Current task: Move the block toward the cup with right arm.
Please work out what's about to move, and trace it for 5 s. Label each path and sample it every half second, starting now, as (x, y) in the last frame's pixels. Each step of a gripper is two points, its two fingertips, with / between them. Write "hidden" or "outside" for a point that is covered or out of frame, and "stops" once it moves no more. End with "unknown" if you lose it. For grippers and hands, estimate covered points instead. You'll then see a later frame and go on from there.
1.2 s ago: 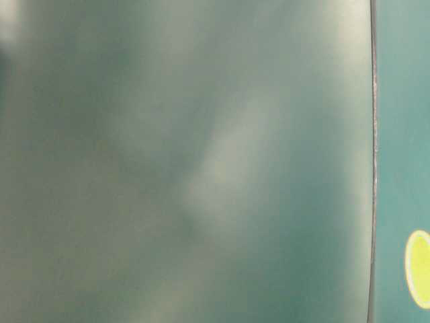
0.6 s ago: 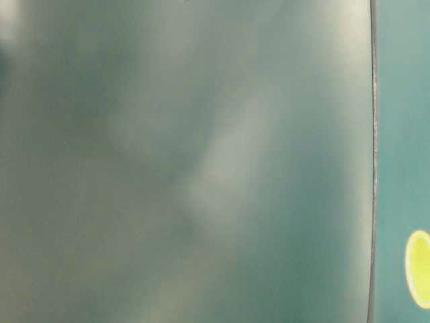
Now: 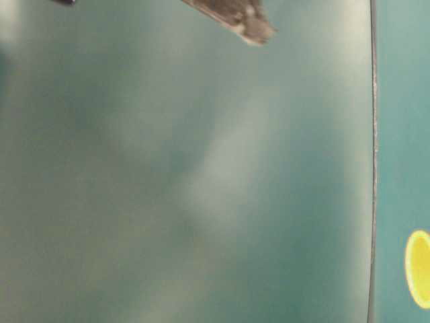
orange block: hidden hidden hidden hidden hidden hidden hidden hidden hidden (360, 222) (310, 239)
black robot gripper: (242, 29)/(271, 36) (348, 88)/(384, 56) outside outside outside outside outside outside outside (364, 256)/(368, 212) (314, 265)/(318, 232)

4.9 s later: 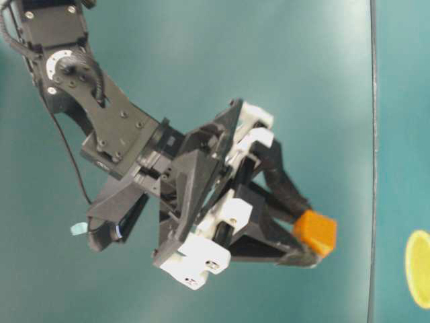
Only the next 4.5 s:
orange block: (314, 234) (304, 252) (319, 260) (320, 269) stops
black robot gripper: (318, 261)/(322, 227) (307, 278)/(310, 247) (323, 286)/(325, 255) (324, 295)/(326, 264) (327, 297)/(329, 266) stops

